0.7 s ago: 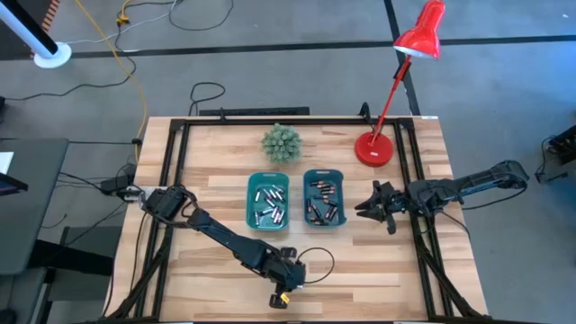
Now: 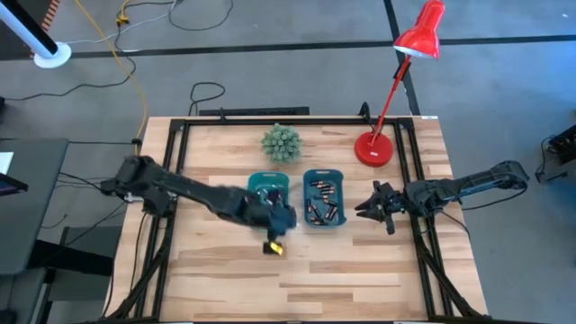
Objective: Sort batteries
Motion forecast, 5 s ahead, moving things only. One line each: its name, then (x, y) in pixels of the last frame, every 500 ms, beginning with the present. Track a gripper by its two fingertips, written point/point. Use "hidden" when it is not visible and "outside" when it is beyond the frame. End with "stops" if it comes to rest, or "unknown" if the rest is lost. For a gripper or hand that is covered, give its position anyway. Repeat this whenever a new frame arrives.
robot's left gripper: (293, 225)/(293, 228) (286, 192)/(286, 194) (274, 196)/(273, 198) (271, 199)/(271, 202) (272, 195)/(272, 201) (274, 192)/(274, 198) (271, 187)/(271, 193) (272, 186)/(271, 192) (277, 192)/(276, 198) (273, 179)/(273, 185) (240, 181)/(240, 186)
robot's right gripper: (357, 215)/(355, 209) (354, 199)/(353, 193) stops

